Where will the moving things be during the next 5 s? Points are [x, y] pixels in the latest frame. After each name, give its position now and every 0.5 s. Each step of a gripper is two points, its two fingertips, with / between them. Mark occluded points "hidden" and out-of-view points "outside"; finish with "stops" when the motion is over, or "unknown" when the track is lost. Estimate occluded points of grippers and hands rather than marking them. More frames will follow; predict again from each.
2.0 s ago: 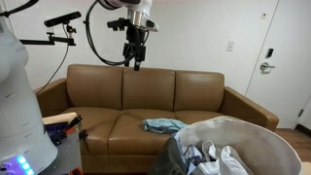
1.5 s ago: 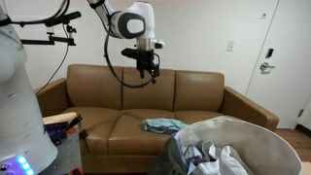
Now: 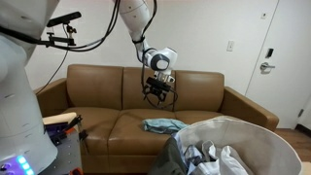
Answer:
light blue t-shirt: [164, 126] [164, 126] [164, 126] [164, 126] [164, 126] [164, 126] [164, 127] [168, 123] [172, 119] [175, 116] [177, 113]
gripper: [157, 106]/[145, 100] [159, 108]/[147, 105] [162, 116]/[150, 116] [168, 114]/[157, 116] [167, 118]/[157, 121] [165, 122]/[155, 127] [164, 128]/[157, 131] [165, 127]/[163, 129] [176, 112]/[175, 113] [183, 92]/[183, 93] [188, 87]/[187, 88]

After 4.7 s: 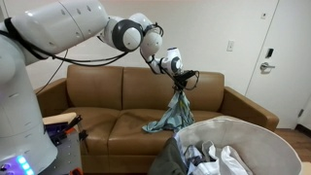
light blue t-shirt: [175, 117] [181, 109] [191, 97] [184, 99] [175, 104] [176, 103] [178, 101] [179, 98] [185, 88] [187, 67] [180, 65]
gripper: [183, 94]/[182, 94] [192, 78]/[191, 79] [196, 65]/[195, 66] [188, 67]/[187, 68] [179, 72]/[178, 73] [179, 74]/[178, 74] [189, 67]/[188, 67] [188, 58]/[187, 58] [197, 45]/[196, 45] outside outside

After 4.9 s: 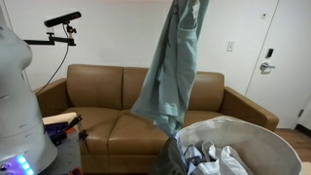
light blue t-shirt: [173, 63] [201, 70] [229, 77] [211, 103] [207, 104] [202, 110] [217, 109] [238, 101] [242, 113] [230, 139] [212, 148]
gripper: outside outside outside outside [215, 20]/[215, 21] [208, 39]/[208, 39] [236, 36]/[235, 36] [279, 11]/[278, 11] [278, 24]/[277, 24] [225, 101]/[225, 101] [209, 113]/[209, 112]

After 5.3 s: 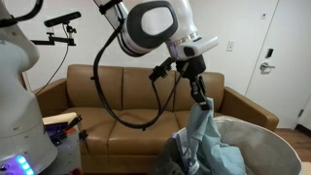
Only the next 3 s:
light blue t-shirt: [211, 148] [209, 157] [210, 157] [209, 158] [211, 161] [215, 162] [216, 162]
gripper: [207, 109]/[207, 108] [198, 134]/[198, 133] [206, 135]/[206, 134] [189, 136]/[188, 134] [184, 144]/[184, 143] [196, 163]/[195, 162] [204, 173]/[200, 163]

